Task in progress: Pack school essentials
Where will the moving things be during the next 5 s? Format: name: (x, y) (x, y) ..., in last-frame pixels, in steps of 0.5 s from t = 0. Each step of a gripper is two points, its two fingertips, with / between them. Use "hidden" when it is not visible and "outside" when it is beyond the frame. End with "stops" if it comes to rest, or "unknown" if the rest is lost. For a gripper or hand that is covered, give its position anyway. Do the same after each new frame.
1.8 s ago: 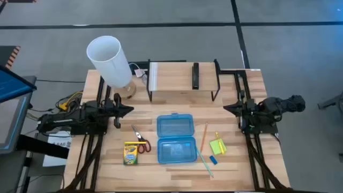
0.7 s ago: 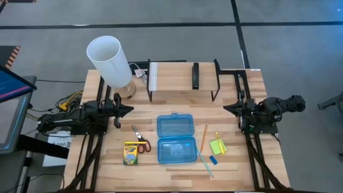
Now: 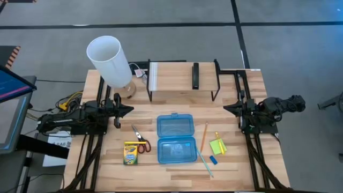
robot's right gripper: (224, 108)/(224, 107) (224, 108)/(224, 107) (224, 108)/(224, 107) (225, 106)/(225, 105) (228, 100)/(228, 99) (215, 106)/(215, 104) (212, 118)/(212, 117) (217, 138)/(219, 136) (216, 141)/(222, 135) (216, 140)/(220, 137) (217, 139)/(218, 139)

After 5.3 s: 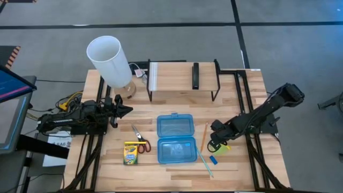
yellow pen with metal tip: (221, 143) (202, 137) (182, 145) stops
robot's left gripper: (133, 109)/(133, 109) (133, 109)/(133, 109) (134, 110)/(134, 110) (134, 111)/(134, 111) (134, 114)/(134, 114) (135, 116)/(135, 117) (139, 121)/(138, 124) (142, 129)/(142, 132) (143, 138)/(142, 143) (142, 140)/(142, 145) (141, 142)/(141, 143)
robot's right gripper: (218, 139)/(218, 139) (195, 139)/(195, 139) (176, 147)/(176, 147) (177, 150)/(177, 143) (178, 151)/(178, 144) (178, 146)/(178, 139) (175, 142)/(175, 135) stops

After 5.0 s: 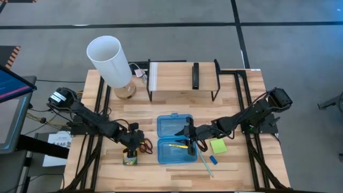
yellow marker: (134, 143) hidden (160, 144) hidden (176, 152) stops
robot's left gripper: (141, 142)/(141, 143) (144, 138)/(144, 138) (164, 144)/(164, 144) (179, 151)/(179, 151) (180, 147)/(180, 152) (173, 143)/(172, 147) (162, 139)/(161, 143) (153, 133)/(152, 137) (152, 132)/(151, 136) (148, 130)/(147, 134) (148, 130)/(147, 134)
robot's right gripper: (175, 141)/(175, 135) (175, 141)/(175, 135) (184, 136)/(185, 129) (187, 137)/(187, 130) (187, 137)/(188, 130) (187, 135)/(188, 129) (187, 133)/(188, 127) (189, 130)/(191, 124) (198, 133)/(200, 128) (208, 143)/(210, 138) (219, 153)/(220, 147)

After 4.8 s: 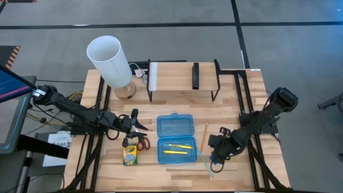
green sticky note pad: hidden hidden (218, 147) (219, 146) (217, 145) (209, 145) (194, 144) (184, 144) (183, 148) (182, 152) (182, 153)
robot's right gripper: (215, 150)/(216, 144) (220, 156)/(220, 148) (221, 154)/(220, 146) (221, 151)/(221, 149) (221, 148)/(221, 148) (214, 146)/(214, 146) (193, 147)/(193, 147) (188, 149)/(188, 149) (187, 155)/(187, 153) (192, 152)/(192, 143) (206, 135)/(210, 130)

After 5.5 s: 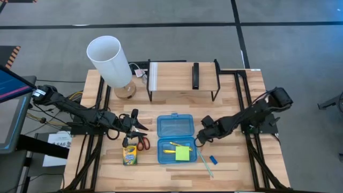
orange pencil: (204, 137) (207, 136) (213, 135) hidden (197, 130) (184, 140) hidden hidden (180, 144) stops
robot's right gripper: (203, 133)/(208, 130) (206, 133)/(210, 131) (210, 130)/(211, 130) (211, 131)/(212, 131) (196, 133)/(196, 133) (175, 144)/(175, 144) (174, 147)/(173, 146) (172, 149)/(172, 143) (184, 148)/(184, 143) (184, 146)/(184, 141) (188, 148)/(188, 143)

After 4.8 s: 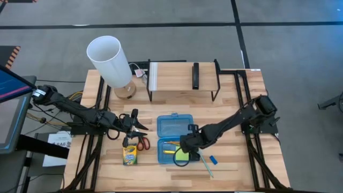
robot's right gripper: (187, 147)/(187, 143) (187, 147)/(187, 144) (184, 146)/(184, 143) (186, 143)/(186, 141) (189, 141)/(189, 139) (185, 143)/(185, 141) (185, 141)/(185, 139) (185, 140)/(185, 138) (194, 145)/(194, 143) (208, 158)/(208, 153) (212, 162)/(215, 155)

